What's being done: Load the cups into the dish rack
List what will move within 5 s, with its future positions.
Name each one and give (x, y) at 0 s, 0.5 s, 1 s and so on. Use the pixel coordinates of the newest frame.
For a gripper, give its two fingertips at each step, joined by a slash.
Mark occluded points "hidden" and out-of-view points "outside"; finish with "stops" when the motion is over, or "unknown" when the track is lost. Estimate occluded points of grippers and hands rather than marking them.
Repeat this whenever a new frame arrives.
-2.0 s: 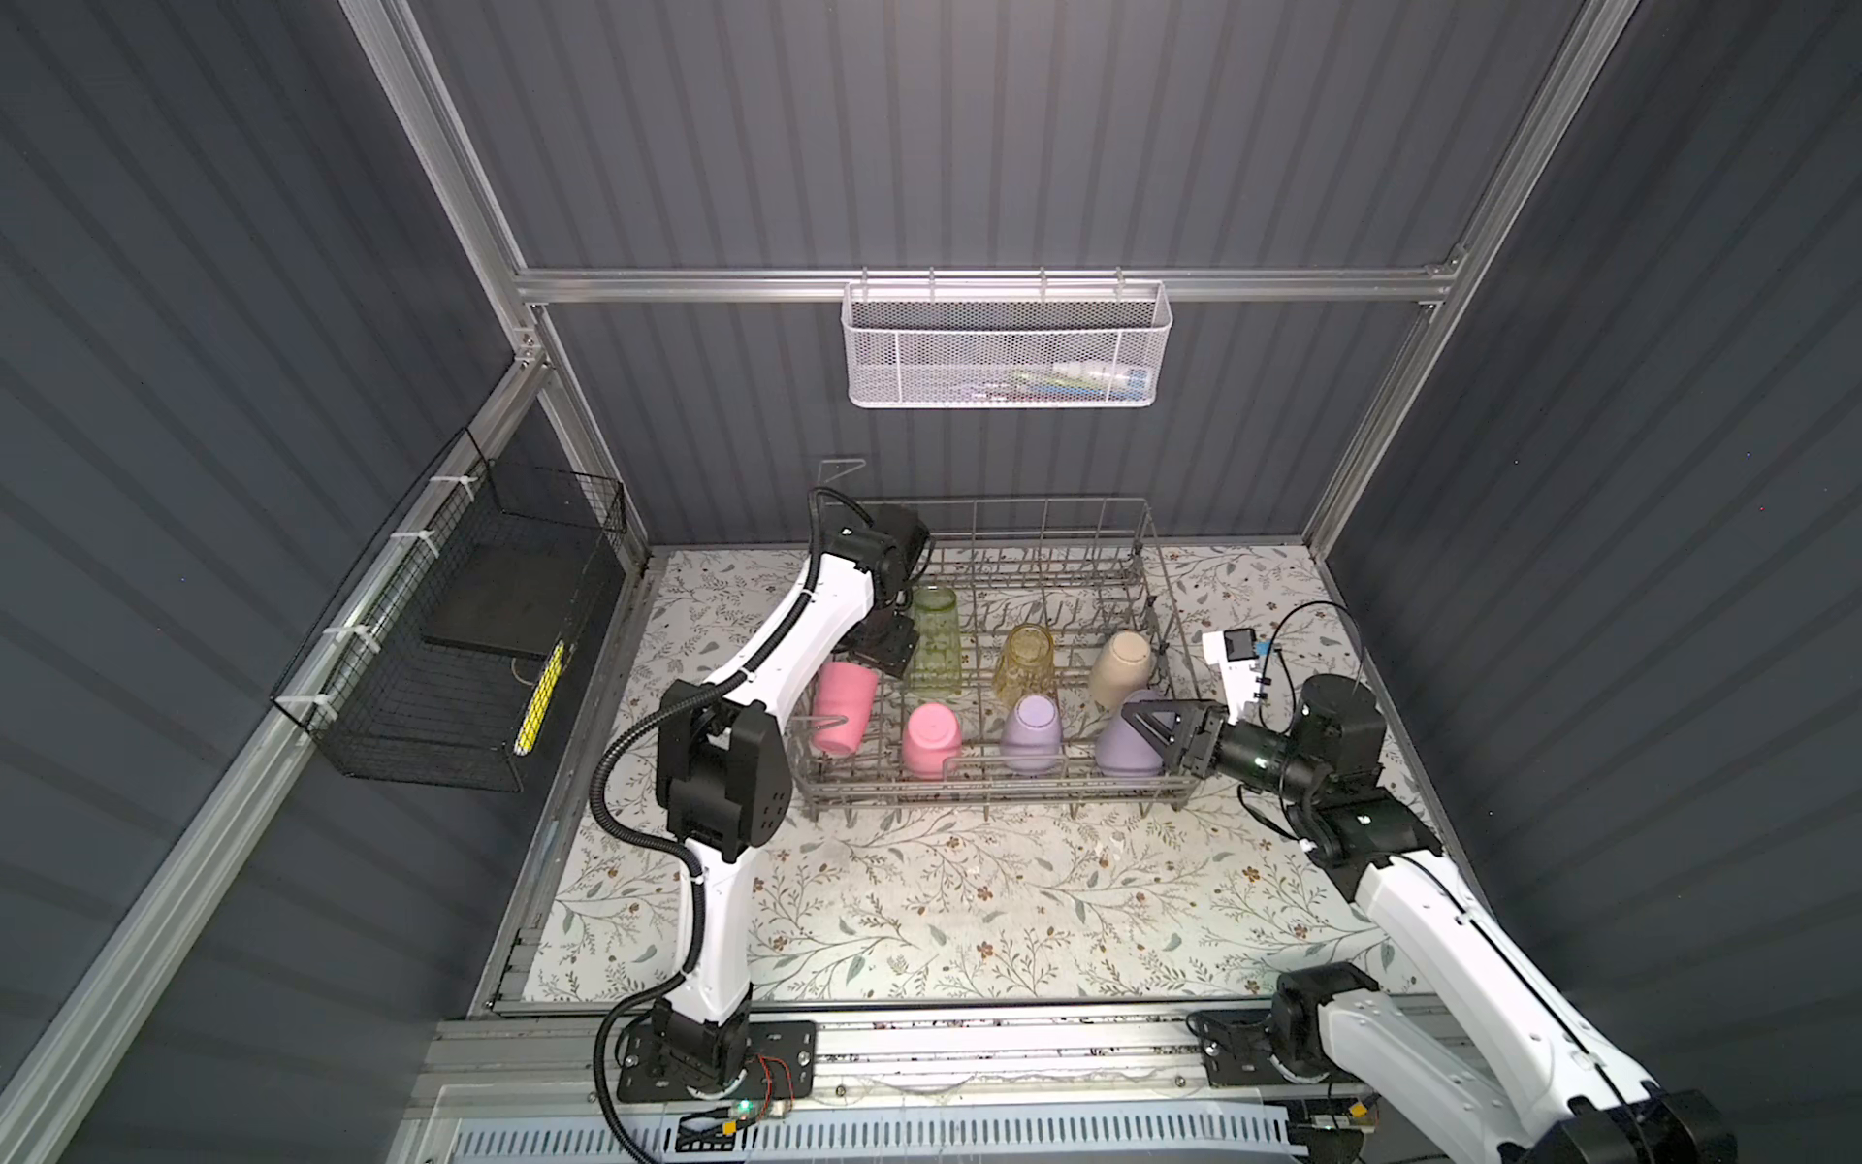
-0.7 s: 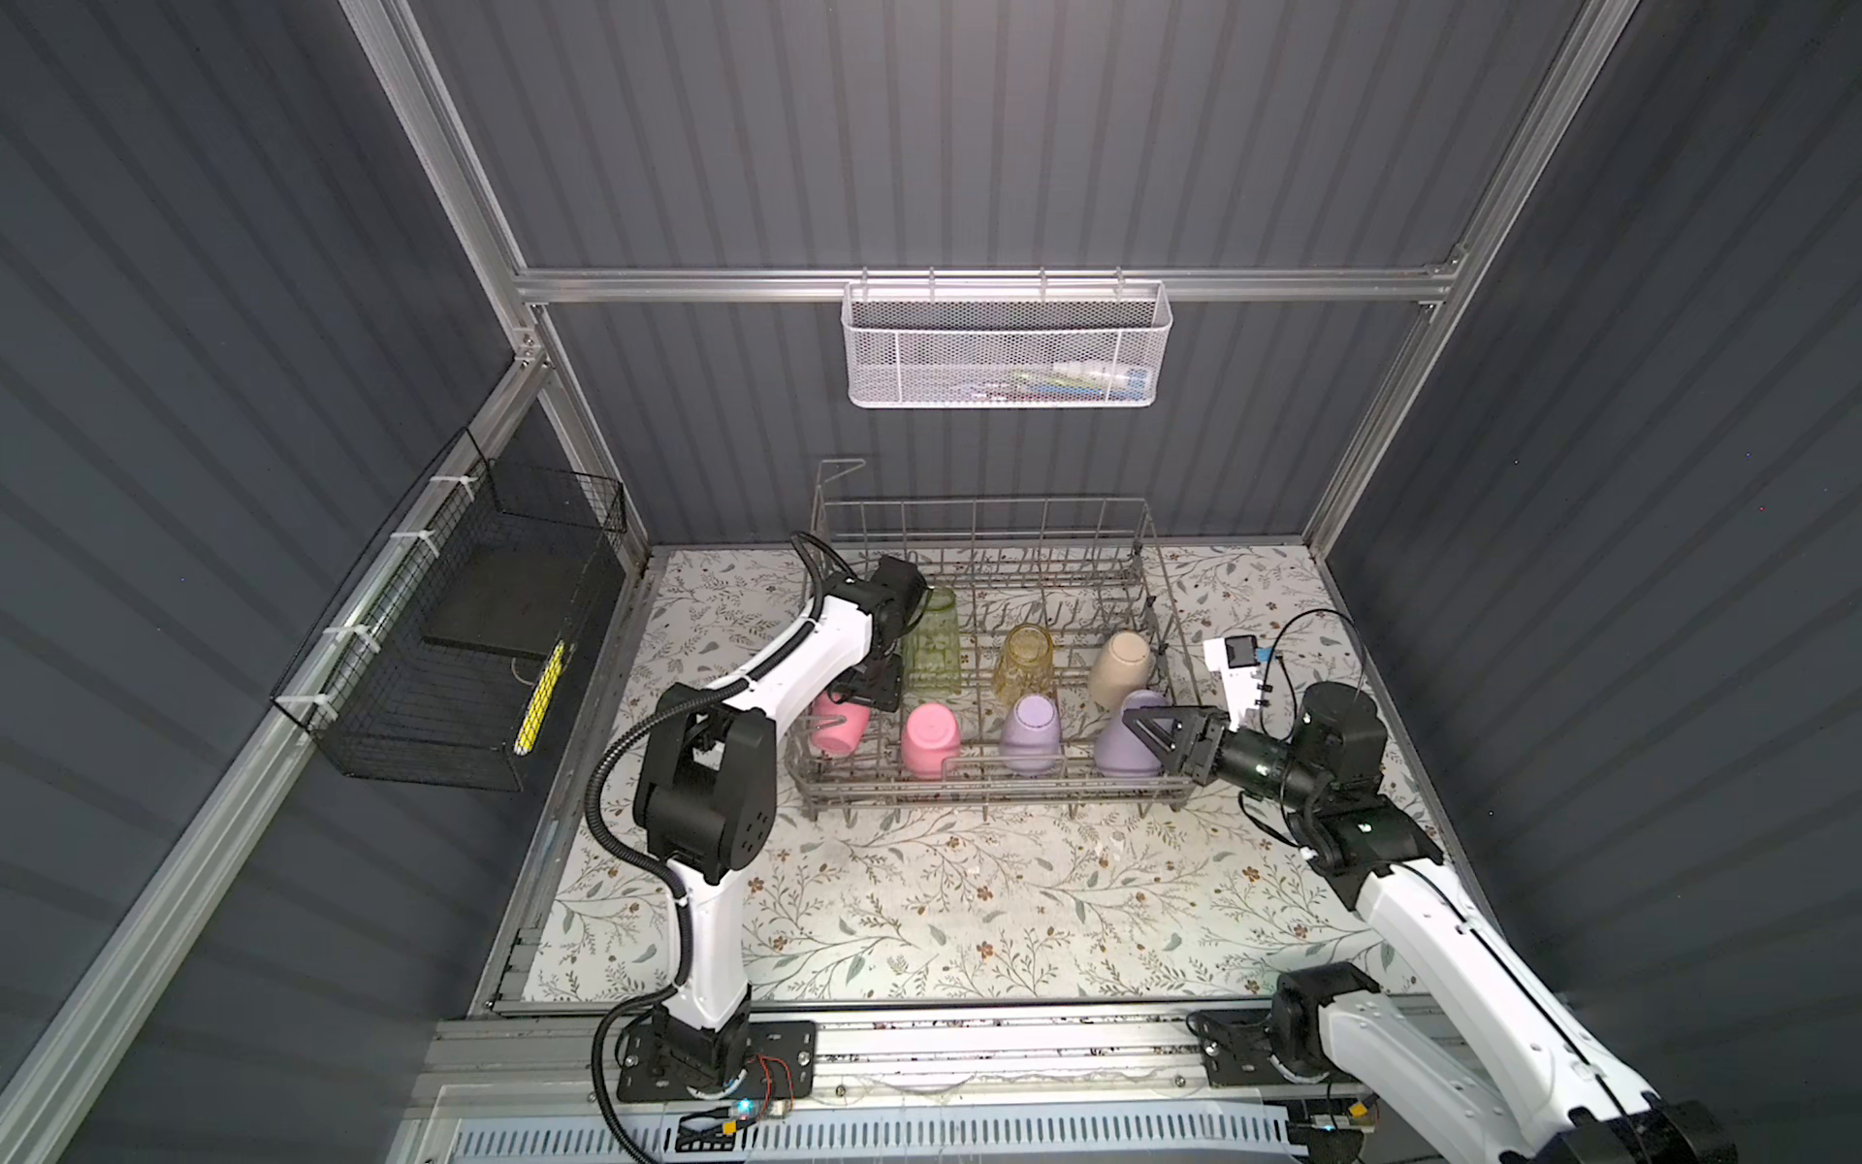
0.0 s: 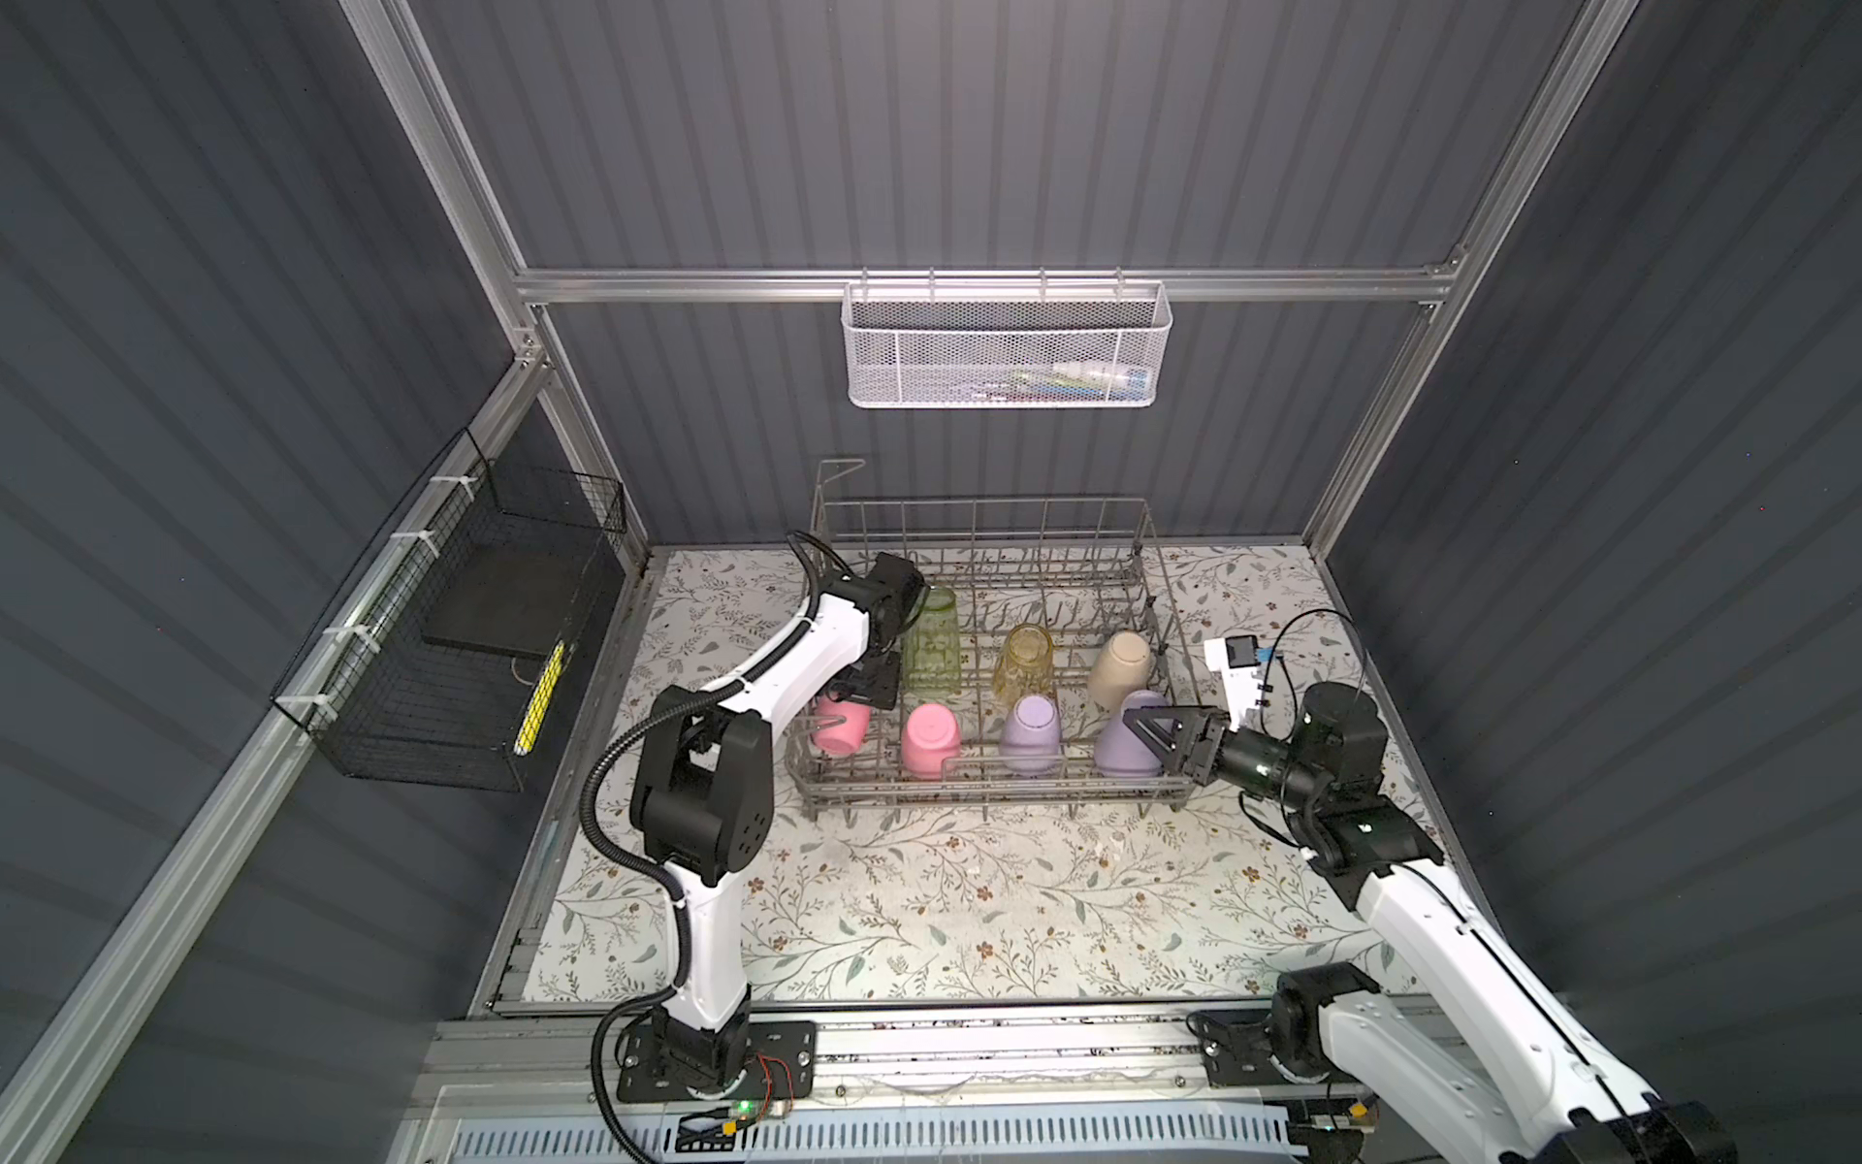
tall pink cup: (844, 710) (864, 675) (895, 648) (930, 626) (979, 635) (1017, 661) (1032, 662) stops
robot's left gripper: (826, 690)/(872, 700) (843, 651)/(892, 660) (861, 617)/(912, 623) (914, 604)/(962, 609) (965, 613)/(1004, 620) (1008, 639)/(1033, 644) (1033, 641)/(1045, 642) (1043, 646)/(1049, 643) stops
robot's right gripper: (1127, 716)/(1139, 713) (1127, 716)/(1139, 713) (1125, 716)/(1137, 713) (1118, 700)/(1129, 696) (1097, 633)/(1107, 619) (1092, 634)/(1094, 603) (1095, 654)/(1088, 620) (1097, 659)/(1087, 627) (1094, 652)/(1083, 630) (1065, 638)/(1058, 629) (1066, 643)/(1062, 638)

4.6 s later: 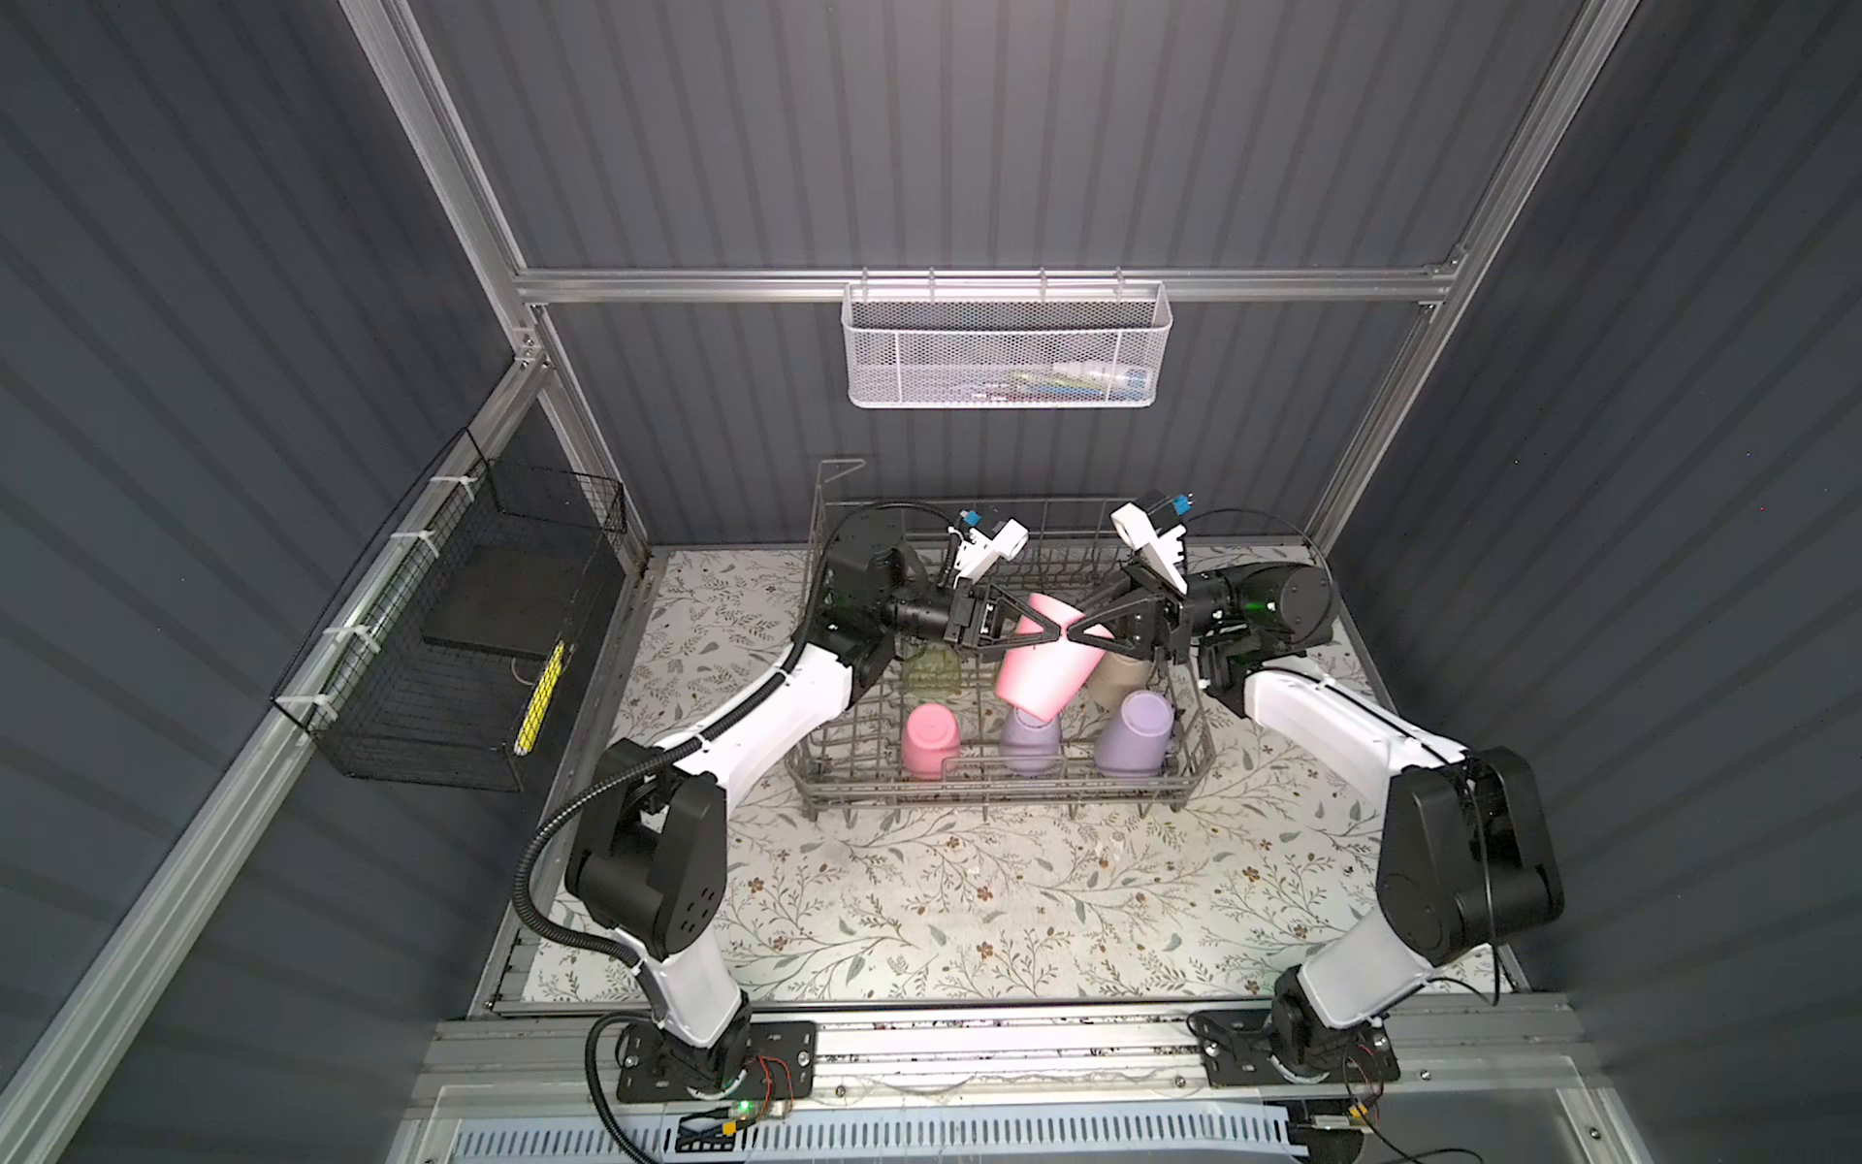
tall pink cup: (1050, 658) (1044, 658) (1039, 648) (1034, 639) (1043, 620) (1064, 584) (1070, 572) (1069, 579) (1068, 586) (1053, 605) (1039, 615)
robot's left gripper: (1059, 642)/(1059, 633) (1052, 639)/(1052, 633) (1047, 626)/(1049, 624) (1041, 618)/(1043, 618) (1022, 601)/(1025, 601) (977, 579)/(991, 581) (928, 573)/(964, 587) (908, 594)/(950, 630) (990, 615)/(1018, 661) stops
robot's right gripper: (1066, 638)/(1058, 630) (1066, 644)/(1063, 640) (1067, 641)/(1065, 639) (1064, 637)/(1063, 636) (1072, 615)/(1071, 614) (1097, 587)/(1096, 586) (1107, 530)/(1107, 529) (1090, 568)/(1090, 569) (1098, 566)/(1098, 566) (1083, 588)/(1082, 589) (1066, 597)/(1066, 598)

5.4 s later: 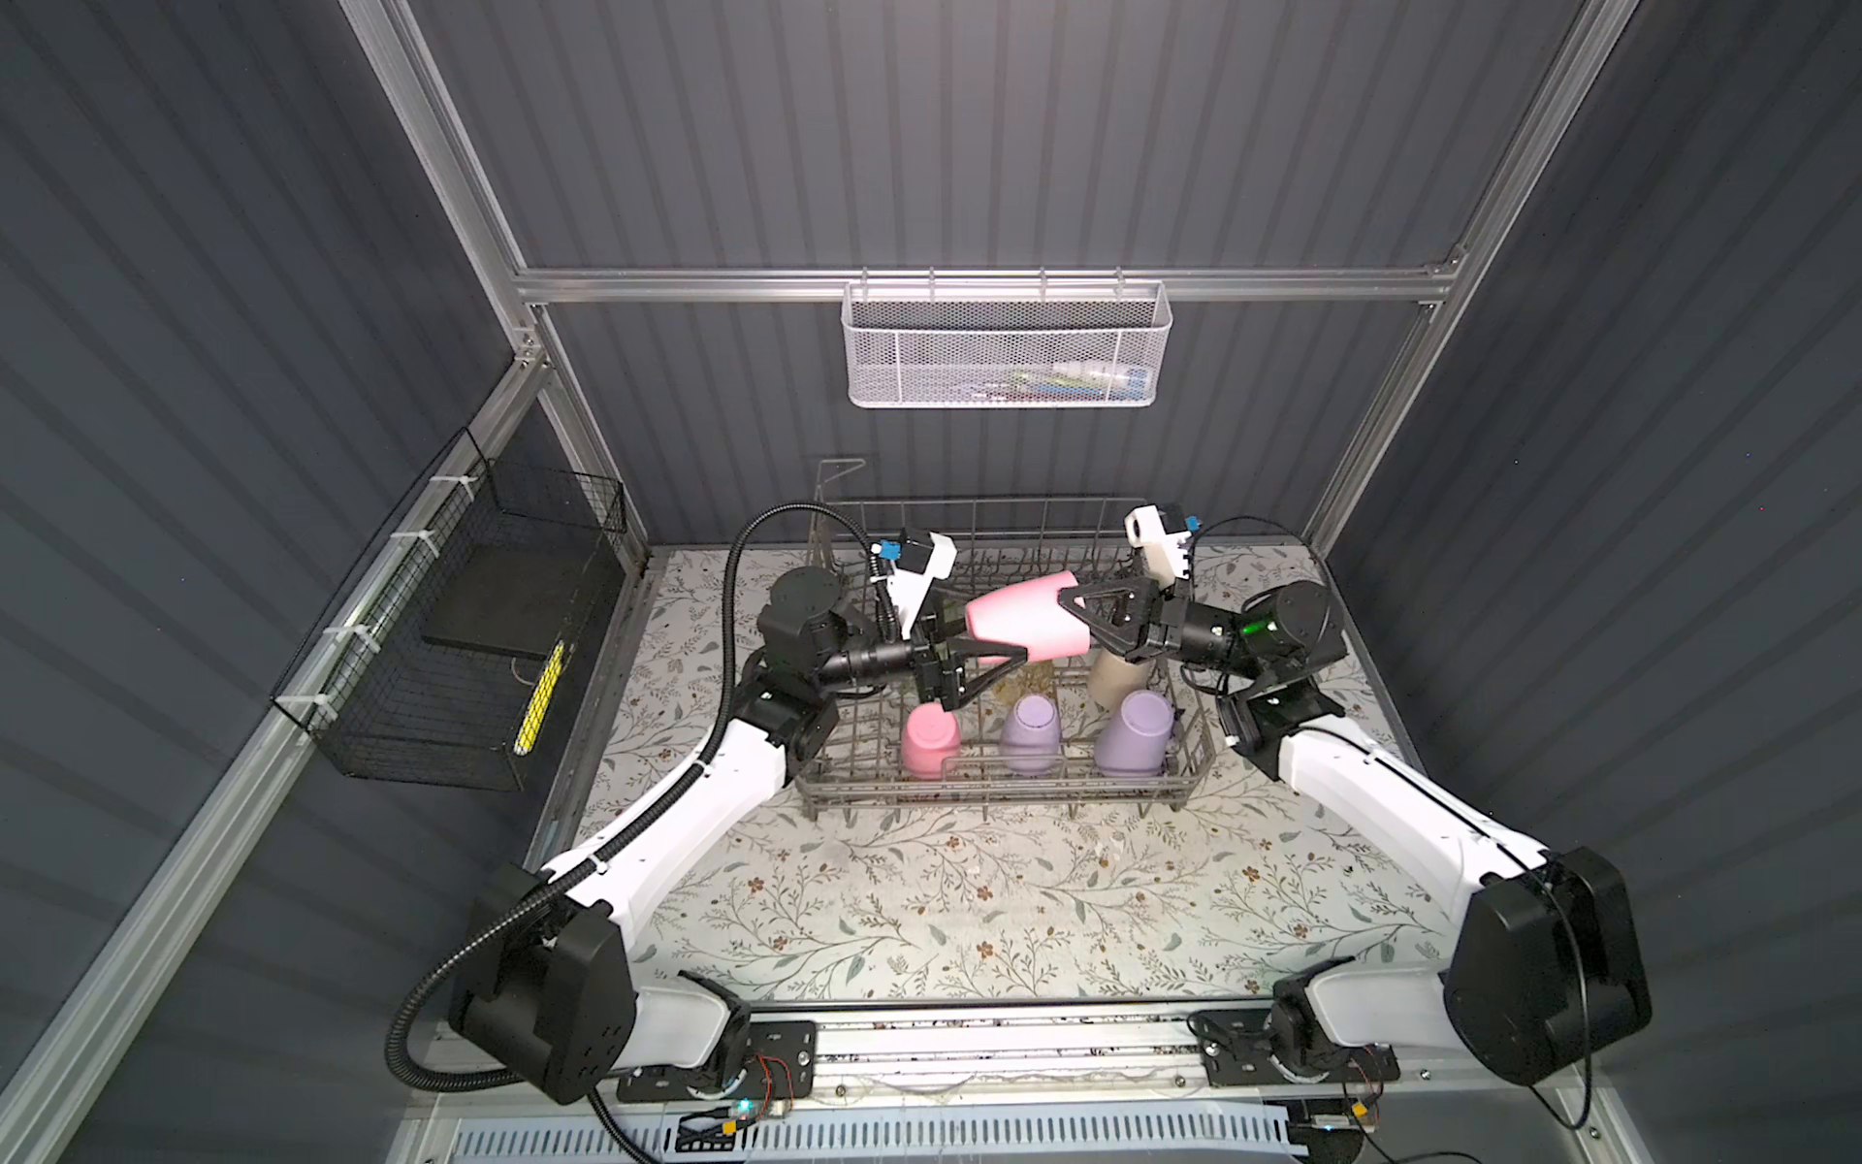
tall pink cup: (1027, 620) (1024, 621) (1021, 623) (1015, 620) (946, 562) (908, 604) (877, 639) (870, 649) (863, 659) stops
robot's left gripper: (1002, 605)/(1024, 651) (1004, 608)/(1022, 643) (1001, 608)/(1020, 643) (990, 603)/(1013, 639) (911, 553)/(954, 581) (856, 605)/(905, 620) (843, 626)/(891, 639) (833, 643)/(880, 655) stops
robot's right gripper: (1057, 602)/(1057, 602) (1052, 602)/(1052, 602) (1054, 599)/(1051, 602) (1105, 588)/(1087, 598) (1152, 619)/(1162, 623) (1170, 654)/(1188, 660) (1173, 663)/(1192, 671) (1171, 667)/(1190, 675) (1168, 674)/(1187, 683) stops

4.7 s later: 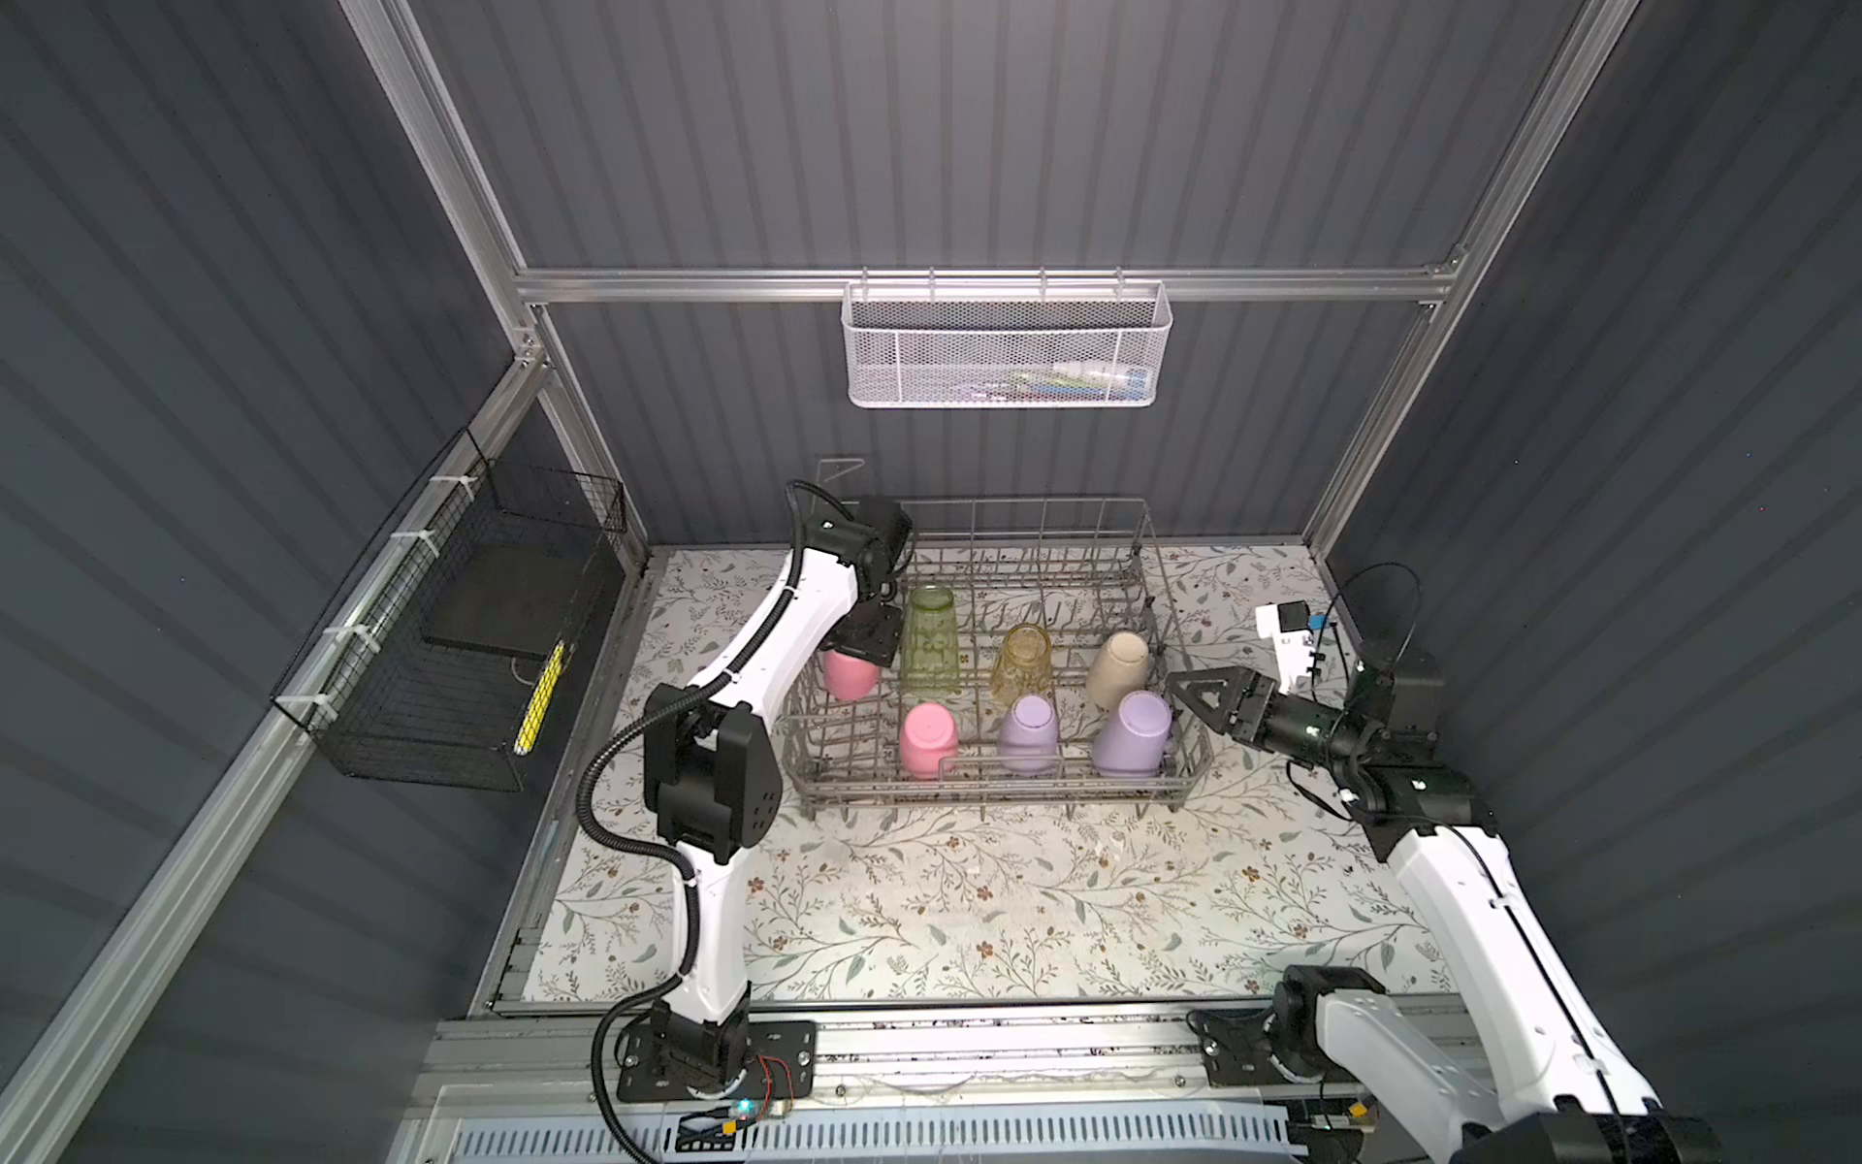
robot's left gripper: (829, 645)/(876, 659) (829, 653)/(875, 668) (823, 663)/(878, 681) (823, 665)/(876, 683) (820, 665)/(874, 683) (817, 662)/(876, 682) (817, 658)/(878, 676) (818, 650)/(880, 669) (818, 641)/(883, 662) (815, 613)/(883, 634) (847, 586)/(918, 608)

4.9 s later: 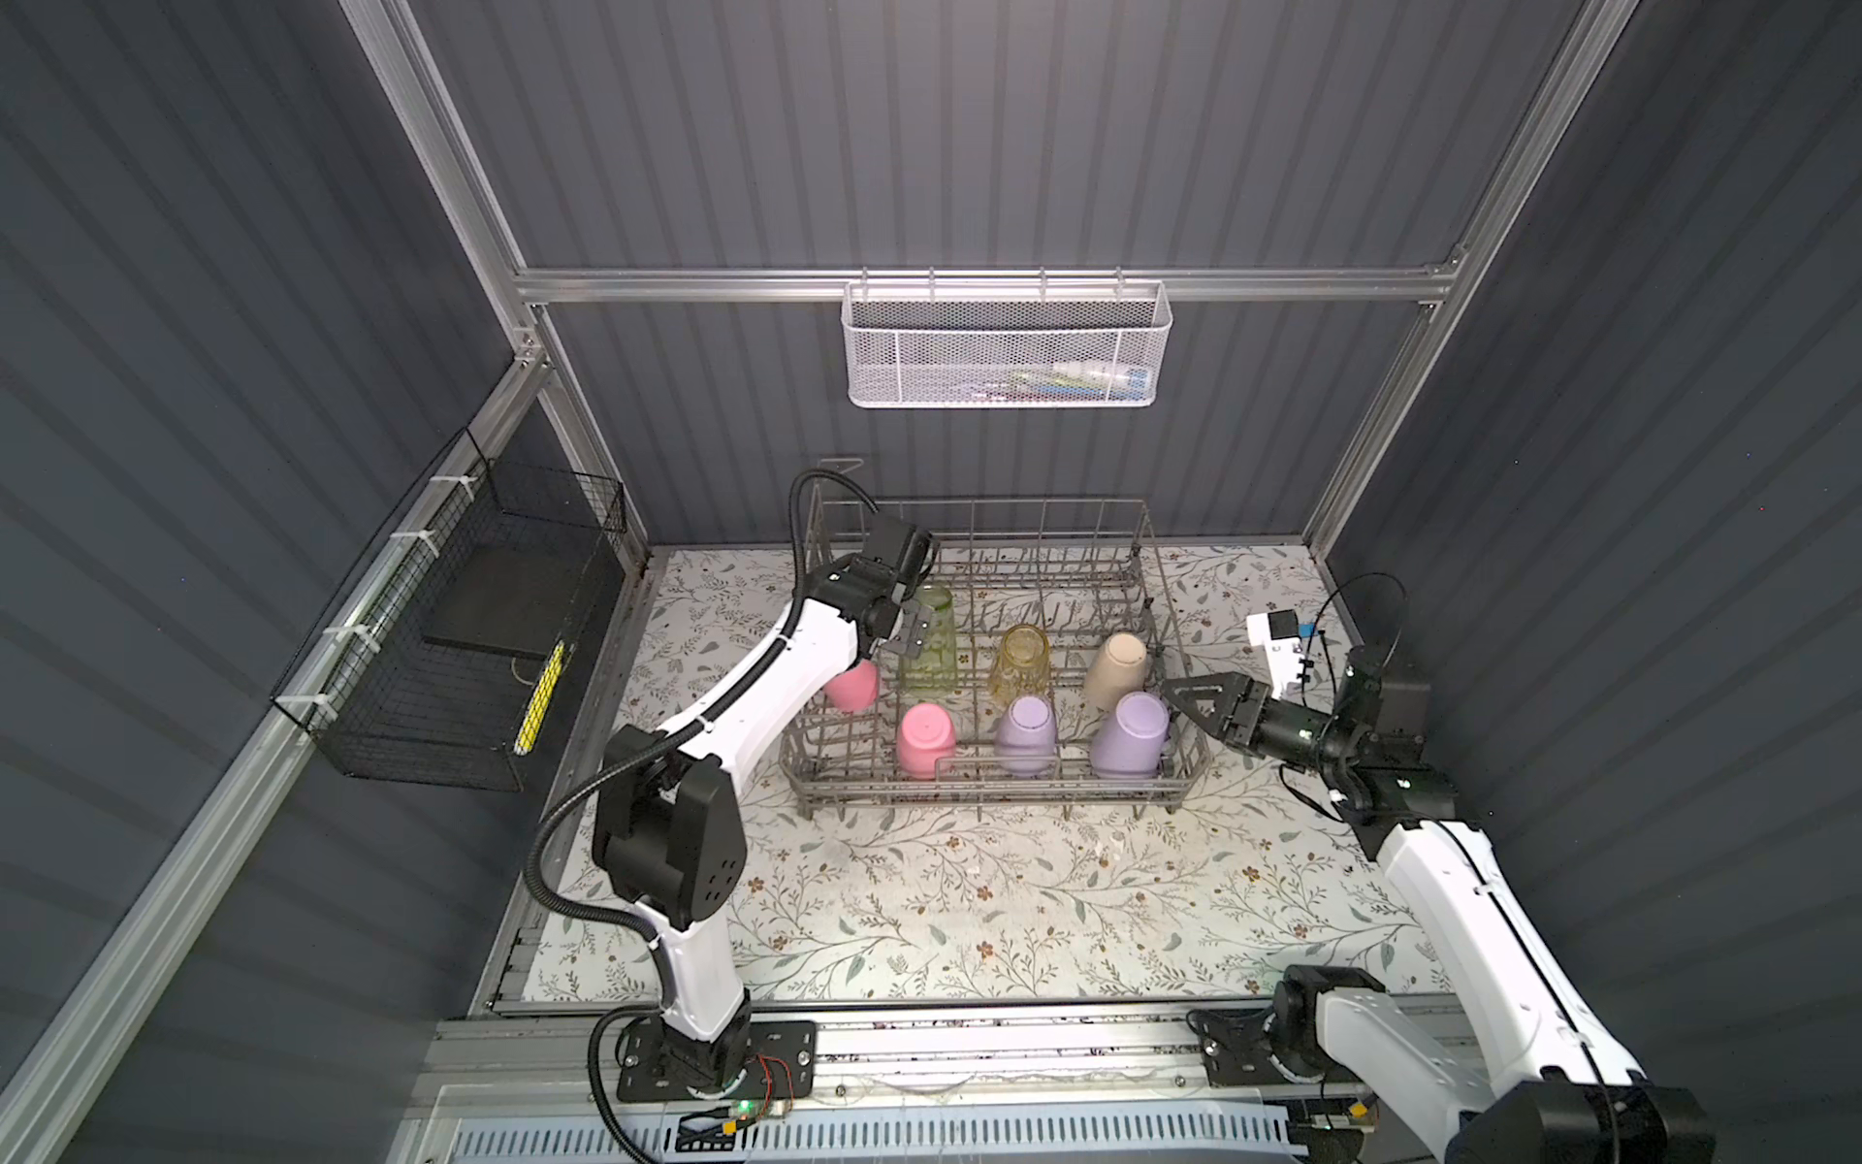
robot's left gripper: (835, 603)/(903, 626) (836, 529)/(919, 549) (655, 633)/(751, 626) (640, 687)/(726, 665) (667, 711)/(742, 694) (697, 715)/(768, 703) stops
robot's right gripper: (1164, 687)/(1178, 697) (1170, 686)/(1187, 695) (1232, 657)/(1273, 664) (1244, 667)/(1287, 679) (1254, 678)/(1299, 693) (1262, 681)/(1309, 701) (1252, 708)/(1306, 723) (1231, 695)/(1293, 707) (1221, 688)/(1291, 698) (1207, 687)/(1277, 691) (1206, 690)/(1274, 693)

